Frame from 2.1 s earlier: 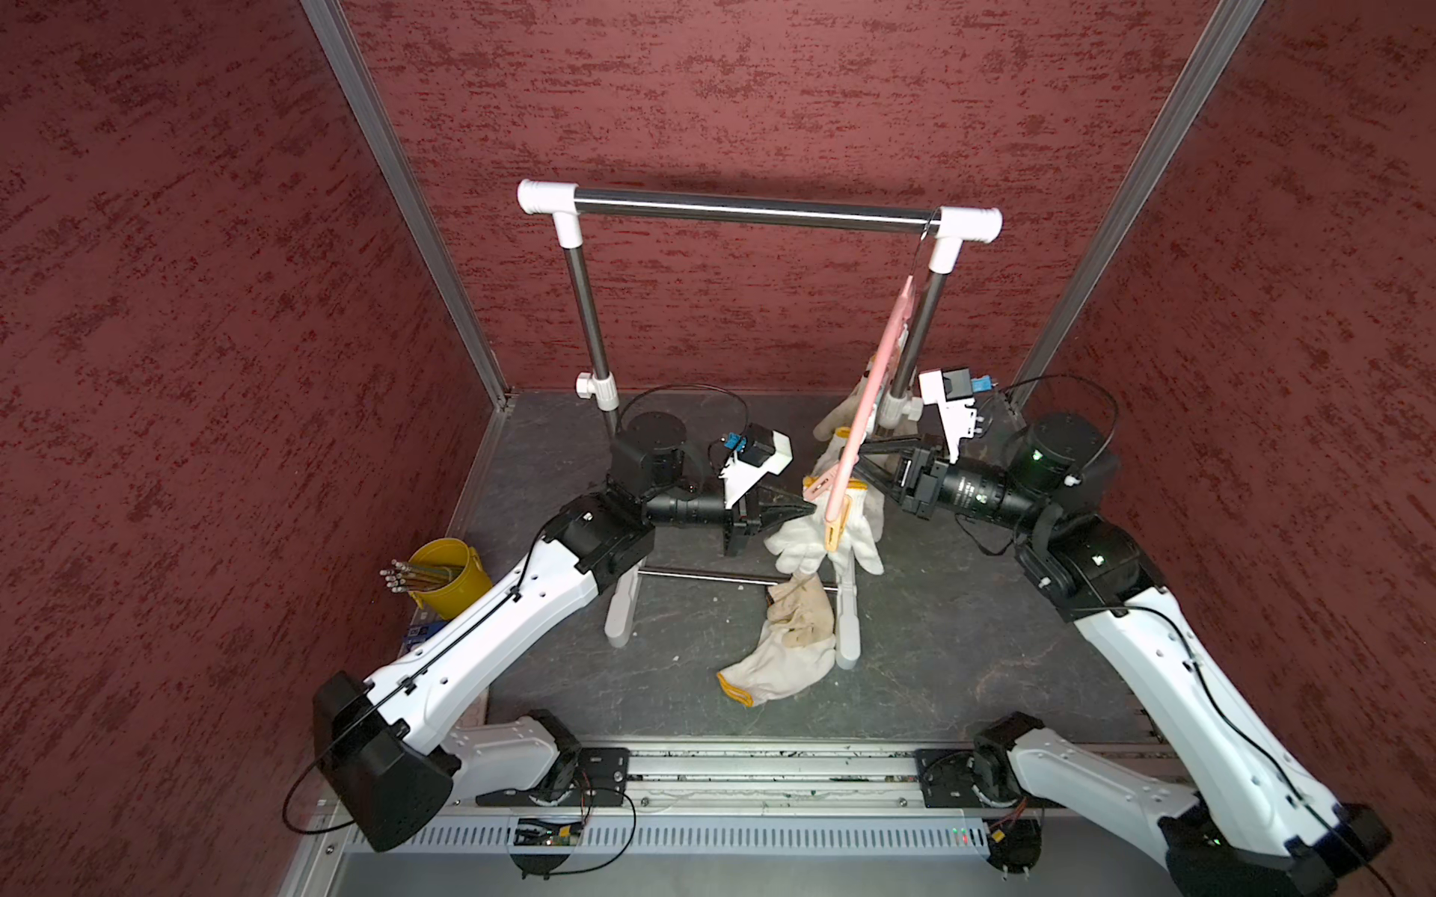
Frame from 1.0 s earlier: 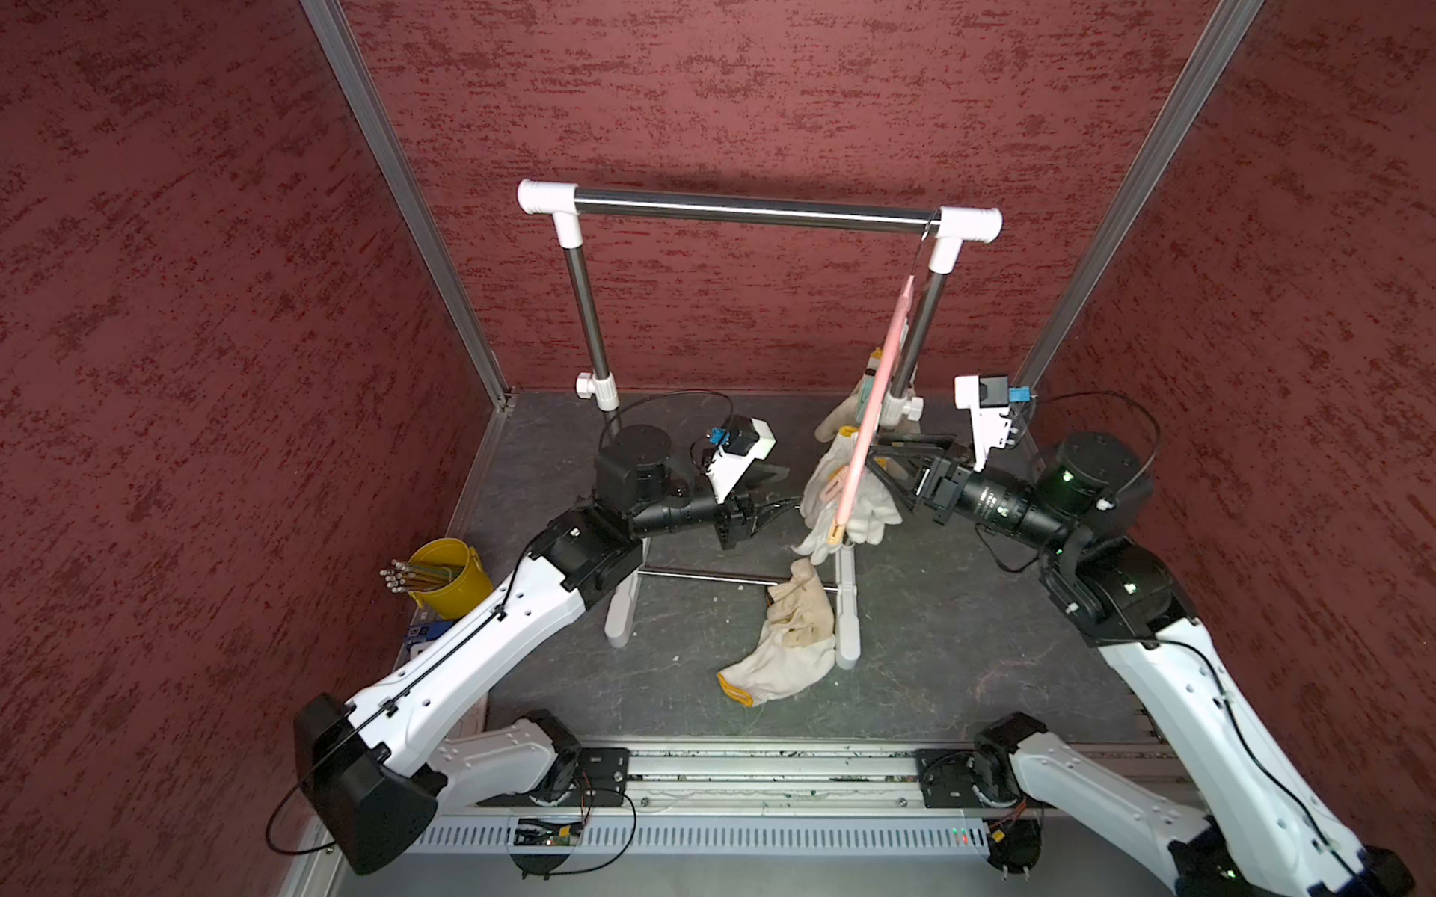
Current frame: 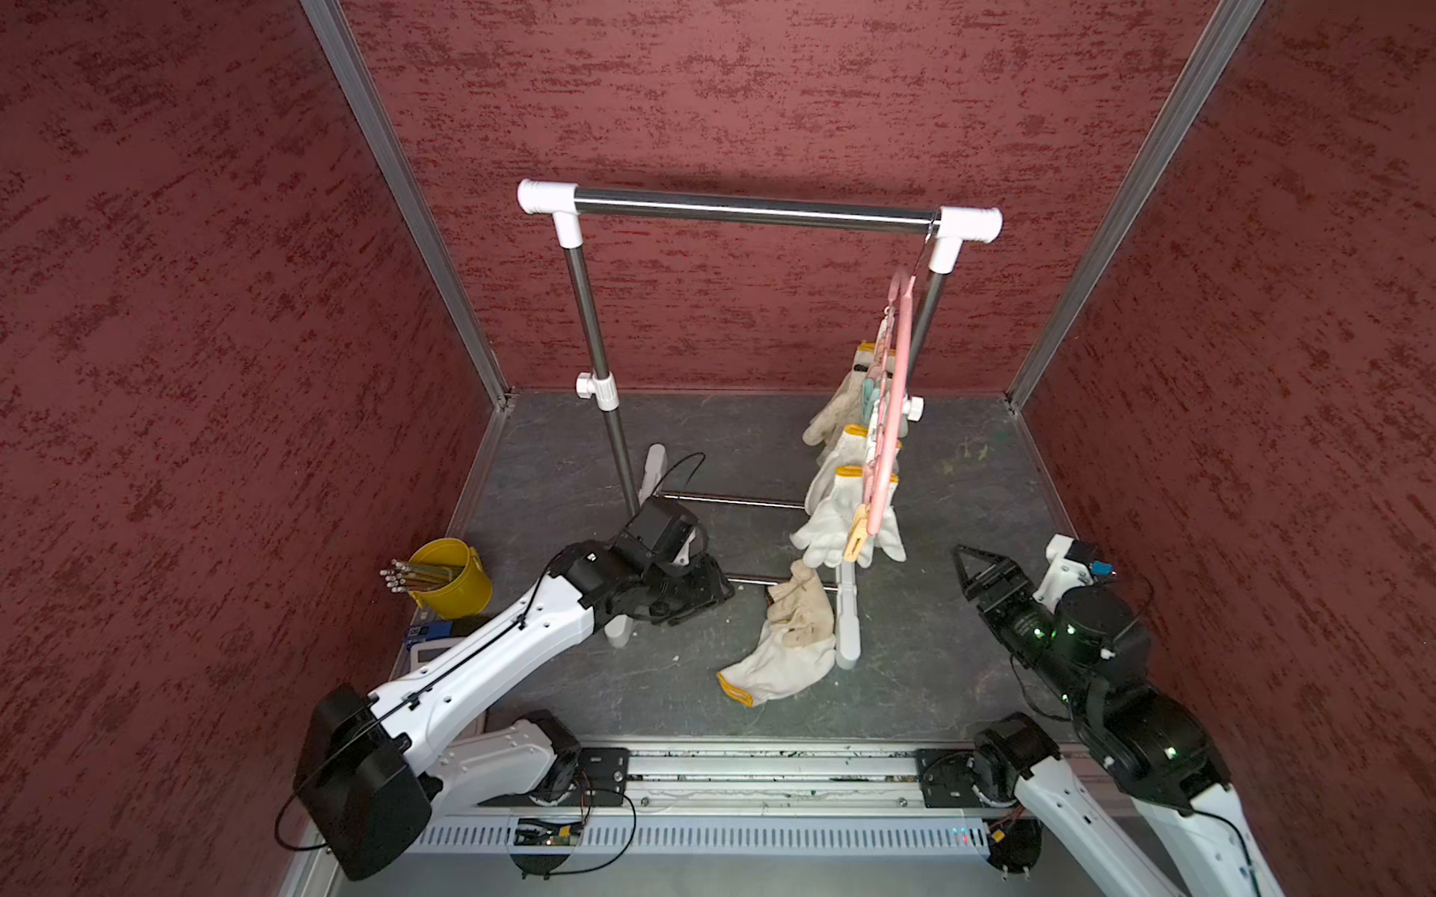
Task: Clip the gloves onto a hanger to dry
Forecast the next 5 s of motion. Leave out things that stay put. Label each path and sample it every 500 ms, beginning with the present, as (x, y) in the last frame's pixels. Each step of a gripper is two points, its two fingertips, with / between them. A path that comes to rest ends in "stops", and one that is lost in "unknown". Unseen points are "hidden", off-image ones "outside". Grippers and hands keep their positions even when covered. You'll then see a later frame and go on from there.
white glove with yellow cuff: (776, 664) (777, 664) (779, 664) (783, 651) (788, 639) (745, 567) (808, 652) (834, 639) (846, 635) (854, 622) (857, 617)
white glove with yellow cuff: (835, 518) (834, 520) (832, 523) (837, 524) (841, 525) (859, 518) stops
left gripper: (734, 588)/(720, 601) (738, 634)/(724, 648) (743, 679)/(727, 695) (764, 648)/(753, 662) (785, 617)/(779, 628) (722, 599)/(718, 608) (756, 656)/(751, 663) (777, 631)/(772, 638) (793, 613)/(789, 620) (804, 596)/(799, 602) (809, 590)/(805, 597)
right gripper: (954, 547)/(967, 590) (951, 539)/(963, 581) (949, 531)/(958, 572) (952, 528)/(961, 571) (956, 525)/(965, 570) (949, 507)/(969, 558) (957, 529)/(941, 549) (948, 525)/(937, 547) (954, 507)/(943, 524) (920, 484)/(910, 502) (911, 469)/(900, 489)

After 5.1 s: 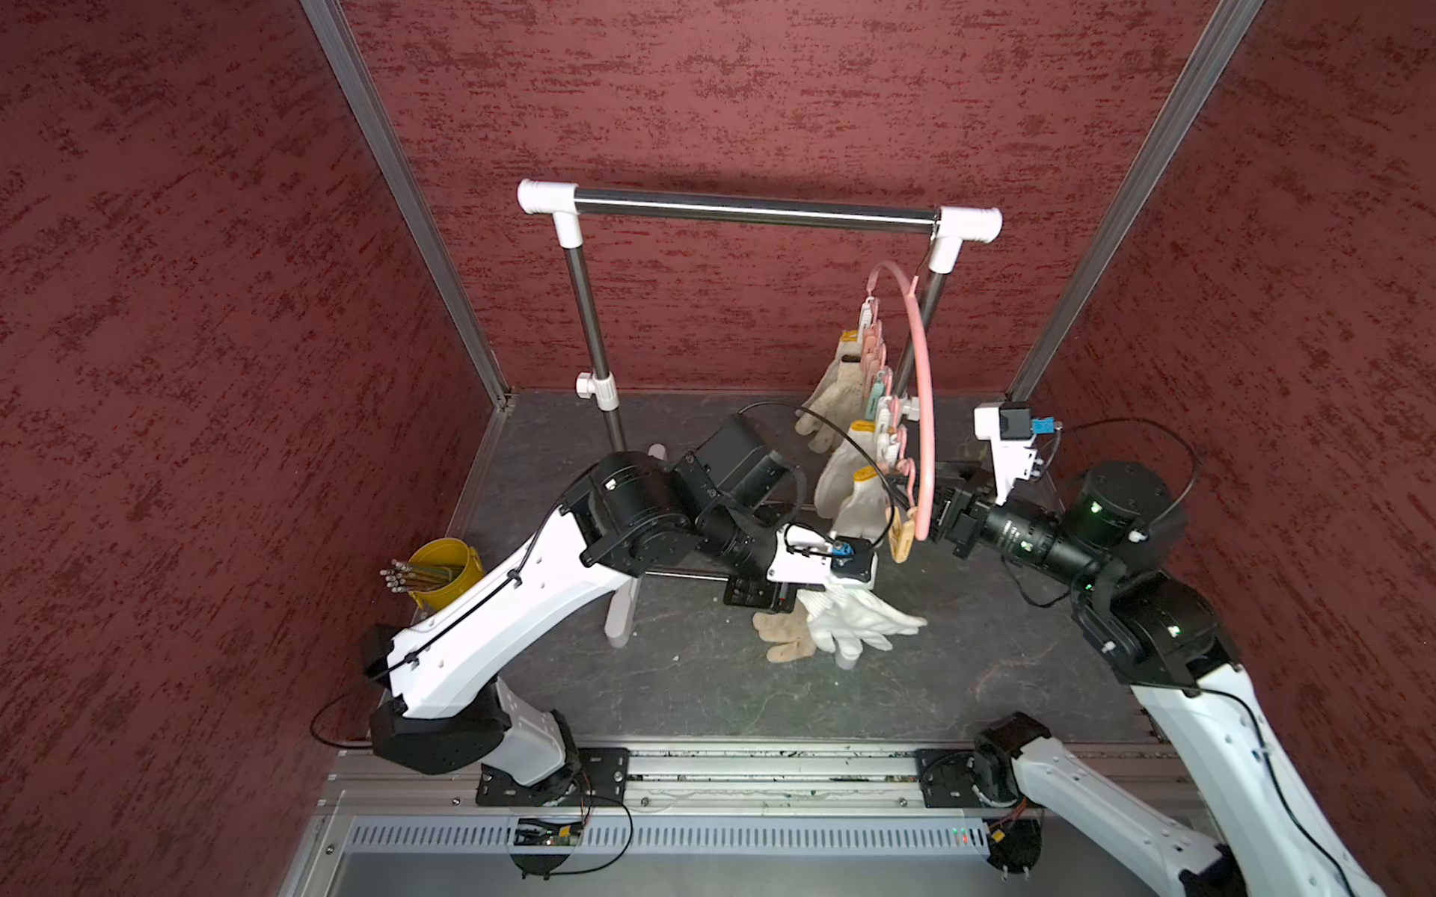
pink clip hanger: (902, 408) (897, 410) (882, 407) (873, 403) (874, 402) (875, 402) (877, 401) (872, 398) (869, 392) stops
white glove with yellow cuff: (857, 617) (855, 617) (855, 617) (855, 617) (855, 617) (855, 617) (855, 617) (855, 617) (848, 610) (837, 602) (828, 589)
white glove with yellow cuff: (859, 516) (855, 516) (840, 509) (835, 501) (837, 499) (839, 496) (841, 496) (834, 492) (829, 488) (830, 484) (847, 492)
left gripper: (810, 590)/(805, 597) (810, 590)/(805, 597) (810, 590)/(805, 597) (810, 590)/(805, 597) (810, 590)/(805, 597) (810, 590)/(805, 597) (814, 588)/(809, 595) (814, 588)/(810, 594) (806, 582)/(801, 589) (797, 575)/(792, 582) (790, 562)/(785, 569)
right gripper: (911, 466)/(900, 487) (900, 464)/(891, 487) (881, 466)/(872, 488) (867, 465)/(858, 487) (864, 467)/(855, 489) (860, 468)/(851, 491) (861, 472)/(852, 493) (849, 468)/(842, 486) (841, 461)/(834, 479) (837, 459)/(831, 474) (826, 454)/(822, 466)

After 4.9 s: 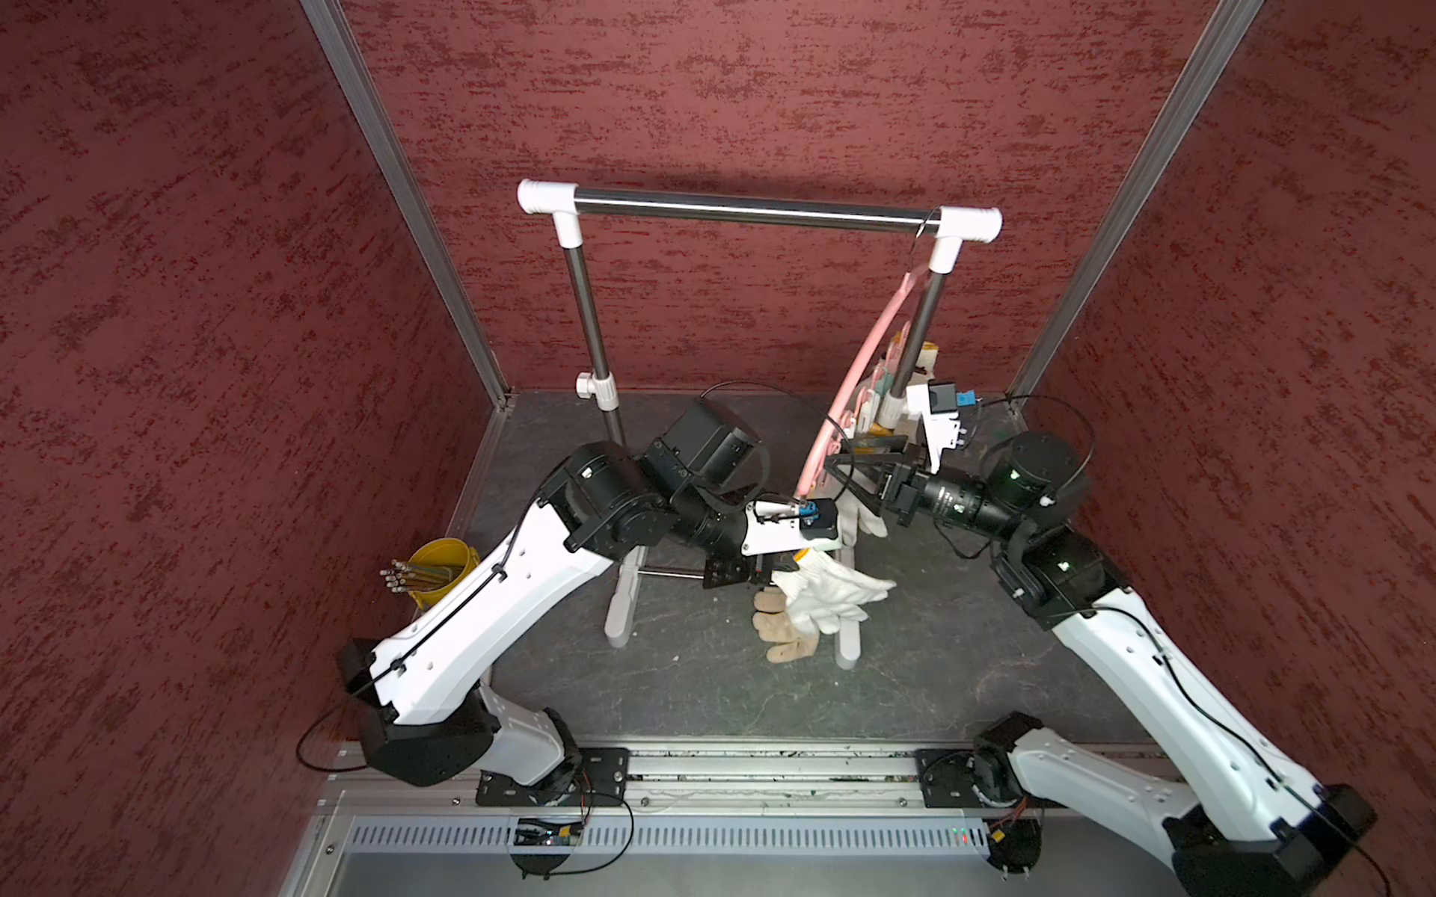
white glove with yellow cuff: (828, 590) (826, 588) (826, 588) (826, 588) (821, 588) (797, 591) (773, 595) (754, 588) (755, 558) (769, 539) (735, 553)
white glove with yellow cuff: (848, 493) (841, 487) (834, 485) (824, 481) (813, 474) (807, 470) (800, 465) (794, 465) (796, 470) (809, 466) (808, 476)
left gripper: (790, 563)/(785, 570) (790, 561)/(785, 567) (790, 561)/(785, 567) (790, 561)/(785, 567) (786, 562)/(781, 569) (765, 568)/(761, 575) (744, 575)/(741, 581) (731, 571)/(729, 578) (737, 540)/(735, 547) (747, 521)/(745, 528) (722, 535)/(719, 543)
right gripper: (828, 455)/(823, 466) (819, 451)/(814, 462) (810, 451)/(805, 462) (800, 449)/(796, 459) (791, 445)/(786, 454) (783, 440)/(779, 449) (776, 434)/(772, 445) (773, 429)/(769, 440) (769, 430)/(764, 440) (775, 429)/(772, 438) (781, 428)/(778, 437)

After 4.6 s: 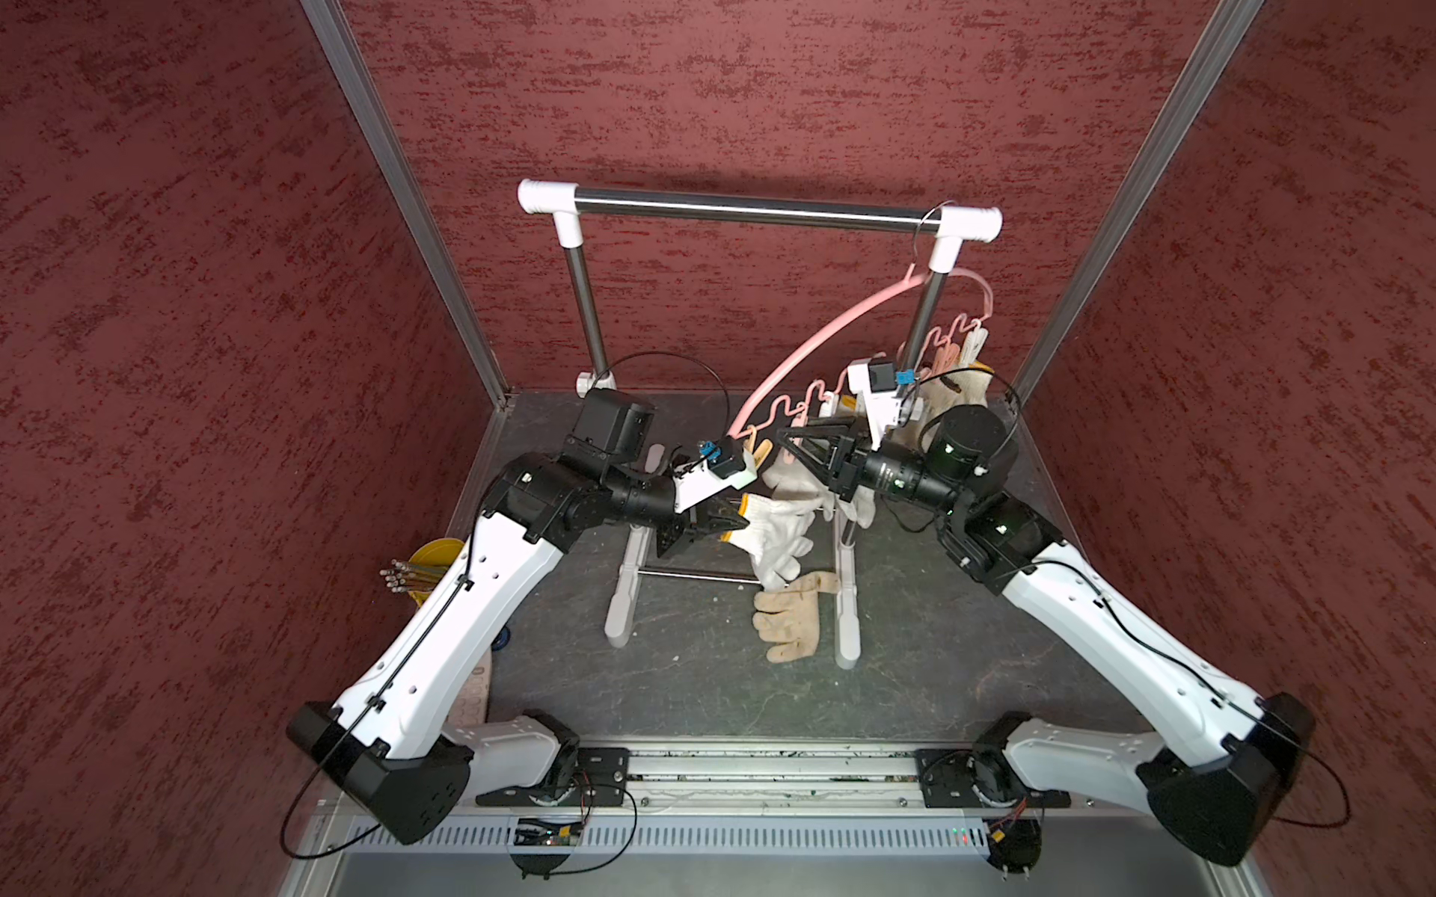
white glove with yellow cuff: (772, 536) (726, 557) (690, 602) (685, 627) (687, 632) (687, 632) (687, 632) (687, 632) (696, 631) (721, 632) (746, 605)
left gripper: (749, 518)/(747, 525) (716, 539)/(712, 548) (679, 561)/(671, 569) (666, 557)/(645, 565) (685, 577)/(662, 587) (721, 619)/(704, 630) (756, 662)/(745, 673) (747, 655)/(736, 666) (735, 646)/(729, 653) (736, 626)/(732, 633) (751, 573)/(748, 580)

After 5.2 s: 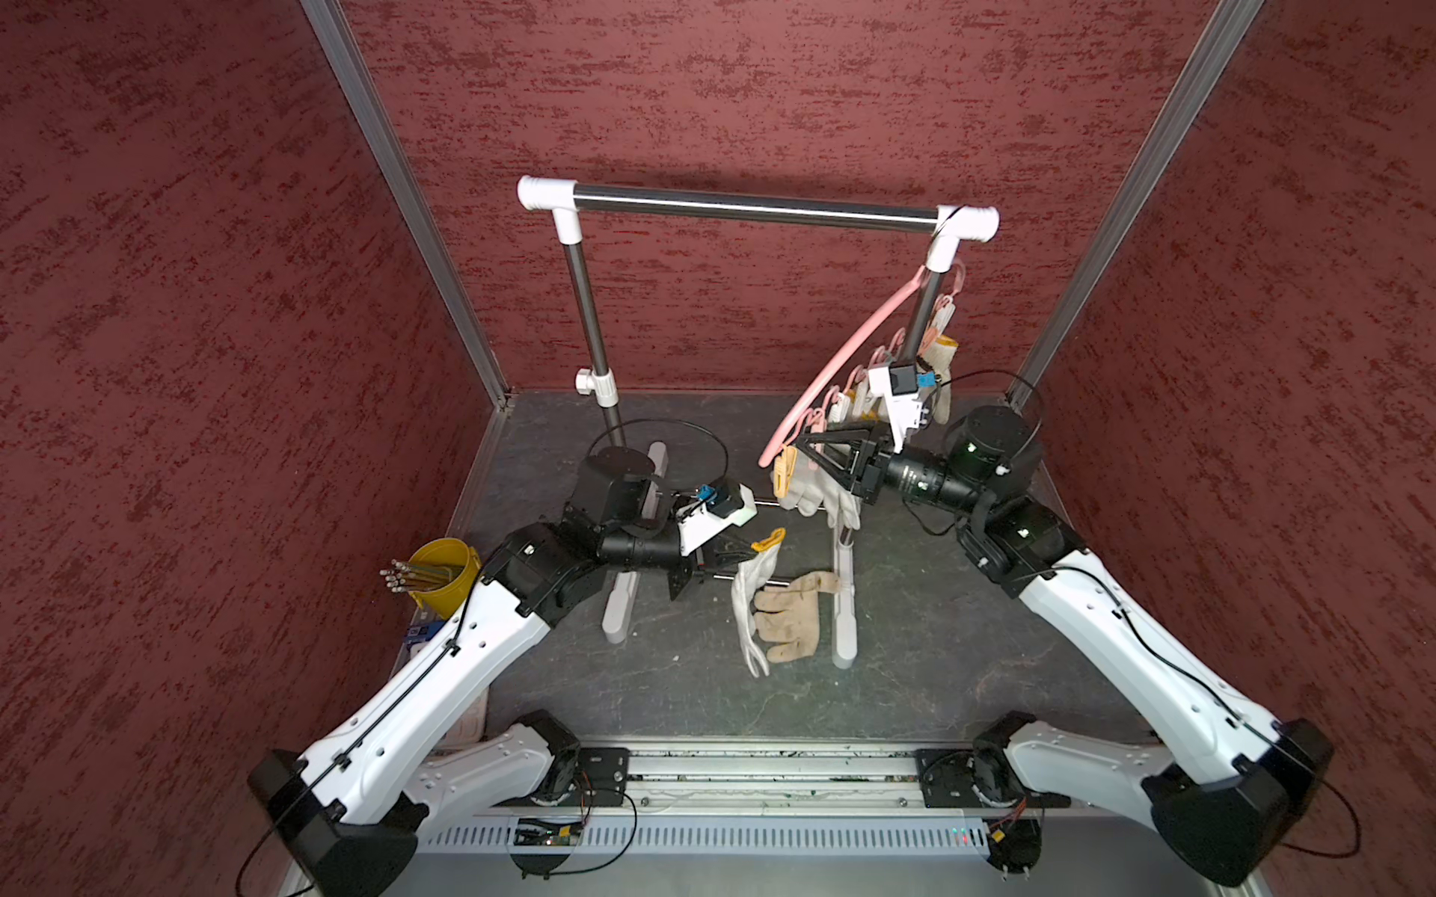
white glove with yellow cuff: (756, 594) (776, 540) (788, 529) (792, 521) (783, 518) (776, 524) (776, 527) (776, 522) (775, 510) (777, 499) (784, 493)
left gripper: (756, 552)/(754, 558) (781, 502)/(779, 509) (790, 488)/(788, 495) (790, 479)/(788, 486) (782, 475)/(780, 482) (779, 478)/(776, 484) (779, 479)/(776, 486) (779, 473)/(776, 479) (776, 459)/(773, 467) (774, 449)/(772, 460) (773, 443)/(770, 460)

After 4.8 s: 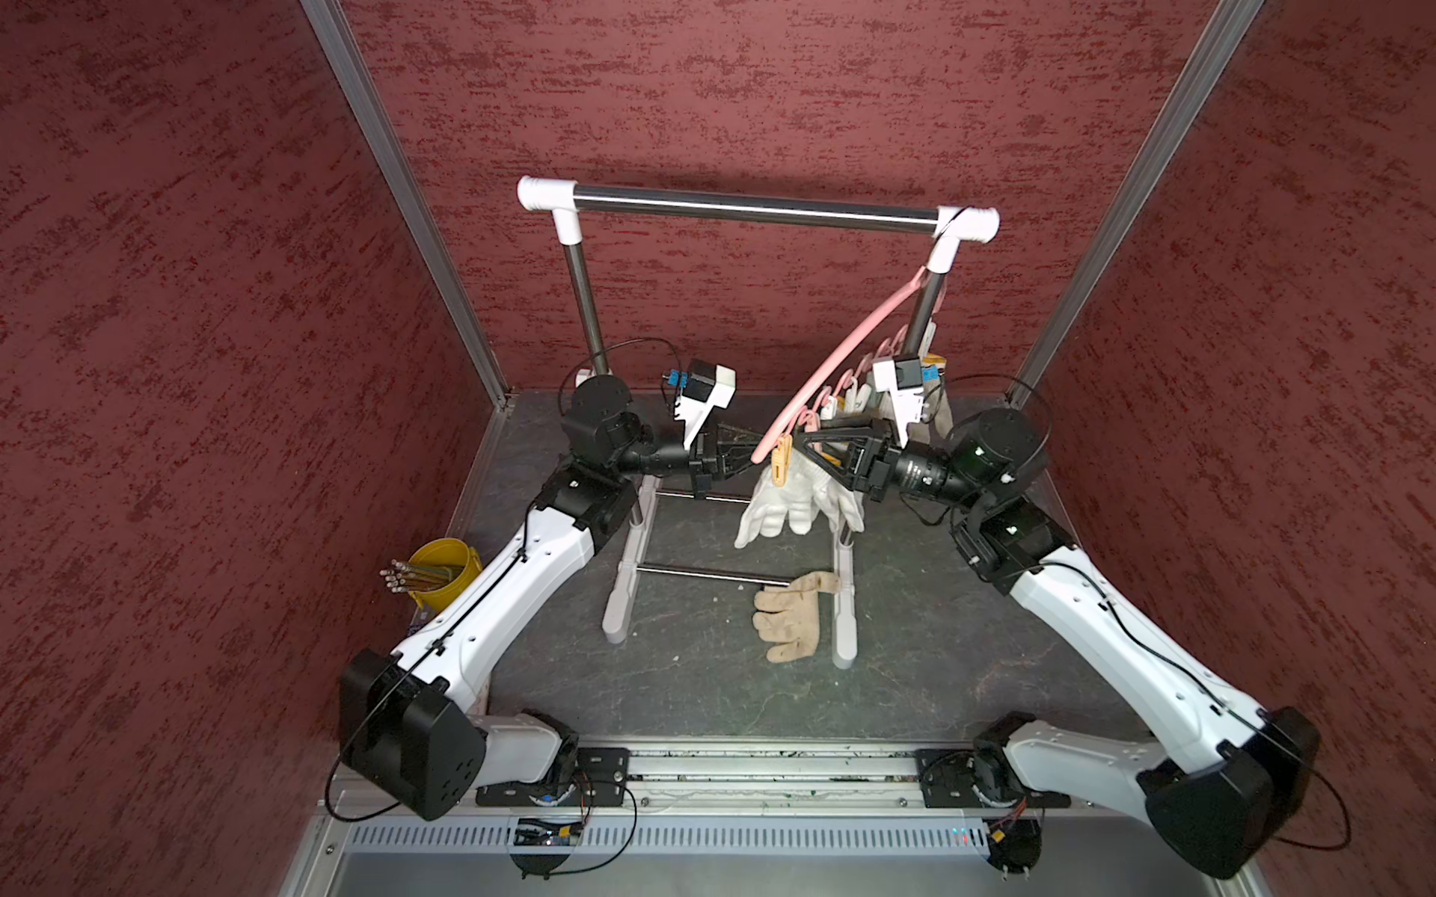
pink clip hanger: (850, 370) (858, 379) (888, 381) (910, 381) (927, 381) (929, 377) (929, 377) (927, 377) (921, 381) (913, 386) (904, 386)
white glove with yellow cuff: (781, 493) (788, 493) (826, 520) (869, 527) (911, 526) (939, 514) (939, 509) (913, 523) (889, 528) (868, 529) (848, 526)
white glove with yellow cuff: (826, 484) (833, 477) (849, 490) (871, 495) (894, 498) (904, 496) (906, 492) (894, 496) (880, 500) (866, 502) (863, 498)
beige work glove: (792, 617) (792, 617) (792, 617) (792, 617) (792, 617) (792, 617) (790, 620) (781, 623) (749, 630) (711, 639) (700, 662)
left gripper: (774, 444)/(772, 457) (772, 440)/(768, 465) (713, 441)/(733, 466) (715, 477)/(735, 497) (741, 522)/(751, 537) (815, 577)/(802, 594) (834, 605)/(810, 614) (806, 619)/(790, 624) (761, 627)/(748, 634) (714, 635)/(702, 644) (704, 628)/(683, 650)
right gripper: (794, 433)/(792, 444) (817, 429)/(813, 440) (895, 430)/(887, 461) (935, 481)/(934, 521) (960, 541)/(969, 586) (957, 557)/(966, 600) (959, 555)/(967, 596) (971, 545)/(976, 589) (976, 530)/(980, 575) (978, 514)/(983, 558) (974, 509)/(975, 554)

